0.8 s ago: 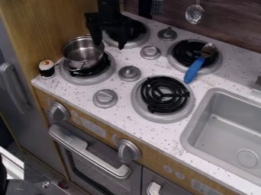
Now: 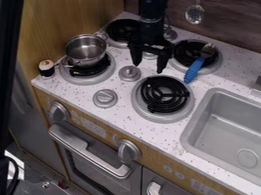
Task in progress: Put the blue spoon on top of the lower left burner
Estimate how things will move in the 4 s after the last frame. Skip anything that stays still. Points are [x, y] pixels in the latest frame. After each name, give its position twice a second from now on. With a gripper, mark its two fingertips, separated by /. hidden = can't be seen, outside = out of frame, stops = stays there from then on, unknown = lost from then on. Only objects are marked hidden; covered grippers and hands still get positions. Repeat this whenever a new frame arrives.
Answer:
blue-handled spoon: [199, 62] [199, 62] [199, 62] [199, 63] [199, 64] [192, 68] [179, 74] [171, 77] [167, 79]
black robot gripper: [136, 66]/[159, 73] [161, 64]/[185, 72] [176, 75]/[199, 81] [181, 79]/[202, 85] [184, 82]/[198, 86] [177, 86]/[189, 91] [163, 93]/[176, 97] [152, 95]/[169, 101] [144, 95]/[166, 103]

